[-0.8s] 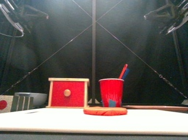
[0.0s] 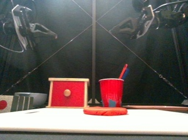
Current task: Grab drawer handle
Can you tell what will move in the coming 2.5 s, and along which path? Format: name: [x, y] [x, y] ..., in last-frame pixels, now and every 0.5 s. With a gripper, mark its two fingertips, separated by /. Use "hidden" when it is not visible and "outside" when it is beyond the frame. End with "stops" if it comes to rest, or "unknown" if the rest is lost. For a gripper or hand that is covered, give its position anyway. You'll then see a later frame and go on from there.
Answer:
left gripper: [57, 36]/[56, 38] [59, 53]/[58, 56] [61, 70]/[60, 72] [67, 75]/[59, 86] [73, 85]/[64, 97] [73, 91]/[67, 99]
right gripper: [110, 31]/[111, 33] [88, 46]/[89, 48] [69, 66]/[70, 68] [64, 75]/[65, 77] [62, 77]/[64, 78] [62, 77]/[63, 78]

